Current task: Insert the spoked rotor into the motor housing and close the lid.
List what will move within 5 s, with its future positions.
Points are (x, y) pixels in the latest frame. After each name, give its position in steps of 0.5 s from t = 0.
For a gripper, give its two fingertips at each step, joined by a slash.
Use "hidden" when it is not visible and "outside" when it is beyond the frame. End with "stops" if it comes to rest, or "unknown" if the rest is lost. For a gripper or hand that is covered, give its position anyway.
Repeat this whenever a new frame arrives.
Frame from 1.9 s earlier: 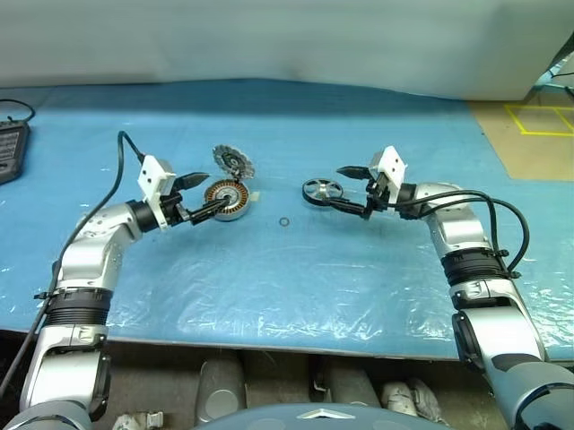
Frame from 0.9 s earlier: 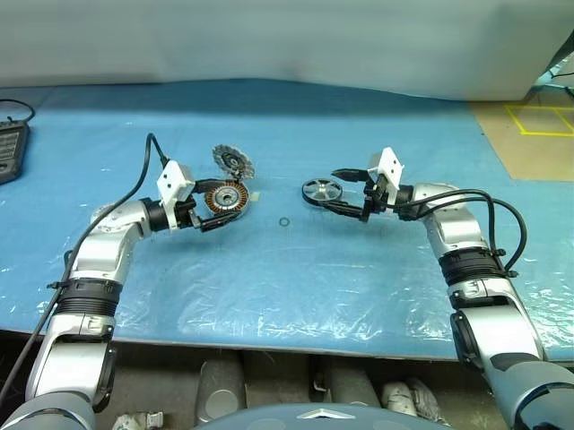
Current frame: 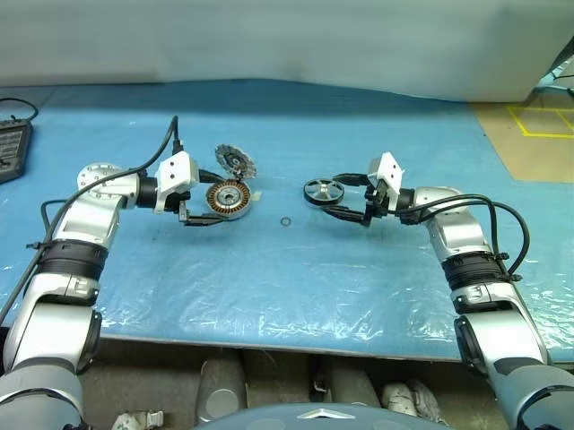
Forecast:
motor housing with lid: (230, 188) (233, 187) (235, 187) (236, 187) (238, 191) (242, 200) (245, 224) (238, 213) (232, 202) (227, 190) (228, 208)
left gripper: (225, 180)/(229, 219) (232, 184)/(228, 221) (233, 191)/(227, 226) (233, 195)/(228, 228) (236, 197)/(233, 223) (238, 204)/(236, 227) (240, 223)/(235, 244) (234, 211)/(228, 231) (230, 199)/(225, 220) (228, 188)/(223, 208) (231, 208)/(221, 222)
right gripper: (332, 177)/(321, 208) (332, 183)/(320, 212) (335, 181)/(321, 210) (337, 178)/(322, 209) (341, 177)/(323, 206) (340, 187)/(321, 216) (333, 191)/(315, 220) stops

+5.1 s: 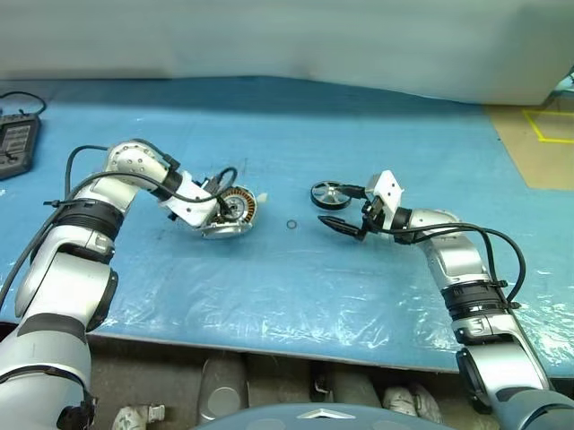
motor housing with lid: (229, 213) (250, 248) (254, 248) (260, 244) (266, 240) stops
left gripper: (231, 213)/(221, 226) (255, 241)/(239, 253) (262, 239)/(241, 248) (272, 228)/(242, 234) (282, 218)/(244, 220) (247, 111)/(237, 154) (204, 160)/(217, 196) (215, 210)/(223, 248) (228, 221)/(235, 261) (231, 222)/(238, 262) (233, 221)/(241, 260)
right gripper: (335, 187)/(317, 217) (346, 193)/(328, 222) (361, 203)/(339, 230) (358, 198)/(336, 225) (355, 193)/(332, 220) (341, 199)/(323, 230) (319, 202)/(317, 242) (287, 213)/(308, 252) (268, 238)/(298, 271) (263, 235)/(290, 269) (272, 244)/(287, 260)

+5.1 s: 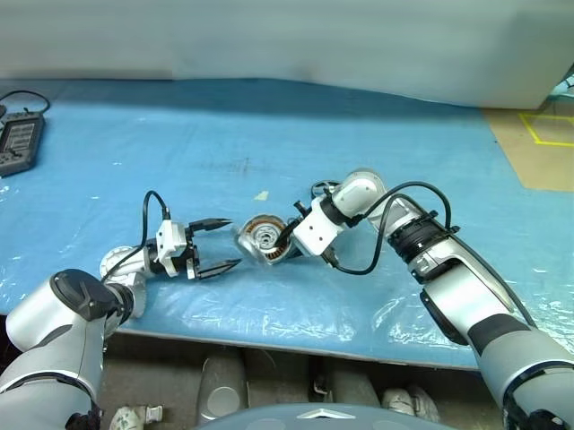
motor housing with lid: (265, 240) (264, 242) (275, 233) (273, 233) stops
right gripper: (274, 245)/(287, 258) (282, 246)/(290, 258) (300, 248)/(303, 253) (299, 225)/(303, 238) (287, 215)/(300, 237) (277, 213)/(300, 240) (273, 222)/(301, 246) (273, 227)/(301, 249) (272, 232)/(302, 252) stops

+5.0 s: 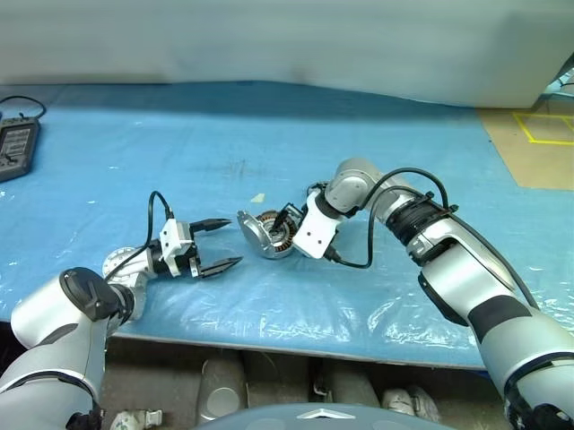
motor housing with lid: (270, 235) (270, 235) (269, 234) (268, 233) (266, 233) (267, 231) (289, 224) (324, 212) (319, 211) (319, 216) (319, 221)
left gripper: (232, 221)/(243, 258) (234, 221)/(245, 259) (234, 222)/(245, 259) (234, 224)/(246, 260) (235, 226)/(247, 262) (235, 226)/(247, 262) (251, 222)/(261, 259) (277, 216)/(286, 254) (288, 215)/(298, 254) (267, 218)/(278, 255) (264, 214)/(275, 251)
right gripper: (271, 232)/(300, 251) (274, 228)/(305, 251) (272, 229)/(305, 253) (272, 230)/(301, 252) (272, 230)/(293, 248) (276, 226)/(291, 245) (294, 228)/(303, 245) (321, 233)/(321, 245) (303, 224)/(309, 233) (302, 227)/(309, 235) (303, 232)/(310, 239)

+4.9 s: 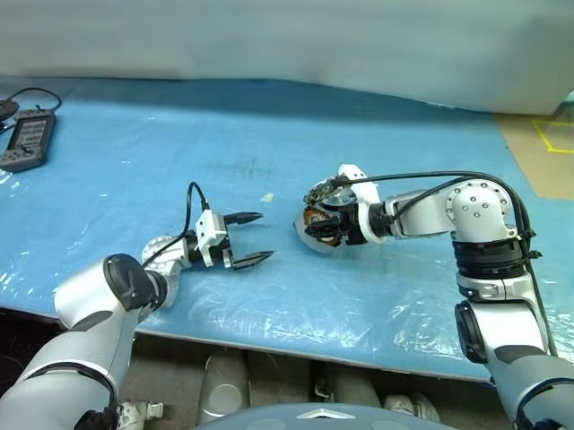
motor housing with lid: (320, 219) (317, 228) (319, 230) (319, 230) (315, 228) (313, 228) (313, 228) (315, 240) (316, 252) (309, 248) (303, 247)
left gripper: (264, 215)/(274, 252) (265, 212)/(275, 249) (262, 213)/(271, 251) (253, 216)/(259, 254) (255, 215)/(261, 253) (255, 212)/(263, 250) (255, 212)/(264, 250) (254, 216)/(262, 254) (249, 226)/(256, 263) (240, 232)/(247, 269) (233, 236)/(239, 275)
right gripper: (305, 230)/(311, 238) (295, 237)/(305, 244) (311, 215)/(315, 225) (357, 183)/(347, 220) (338, 211)/(354, 254) (317, 225)/(343, 262) (317, 232)/(342, 268) (321, 247)/(338, 277) (321, 260)/(332, 289) (310, 258)/(316, 287) (300, 260)/(302, 288)

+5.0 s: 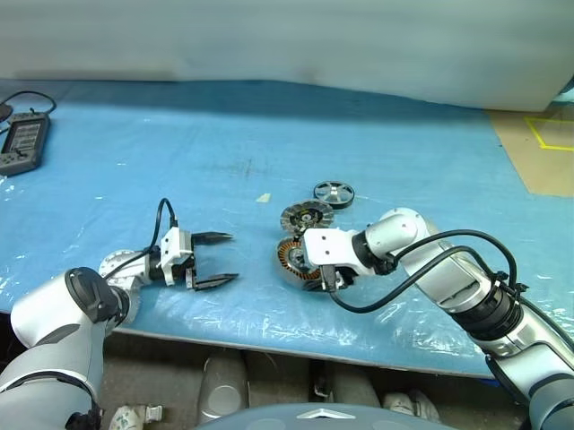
motor housing with lid: (303, 247) (292, 263) (292, 262) (292, 262) (292, 262) (292, 262) (291, 262) (287, 262) stops
left gripper: (233, 236)/(239, 275) (235, 235)/(240, 273) (239, 230)/(246, 268) (249, 215)/(255, 251) (260, 205)/(267, 239) (255, 212)/(263, 247) (247, 223)/(254, 259) (244, 231)/(252, 266) (242, 233)/(252, 269) (242, 234)/(252, 270) (241, 245)/(249, 281)
right gripper: (300, 260)/(302, 288) (292, 245)/(302, 300) (305, 251)/(315, 300) (342, 228)/(340, 268) (354, 212)/(339, 243) (343, 212)/(328, 243) (320, 213)/(310, 245) (298, 211)/(292, 242) (287, 216)/(285, 236) (285, 218)/(285, 233) (316, 225)/(313, 234)

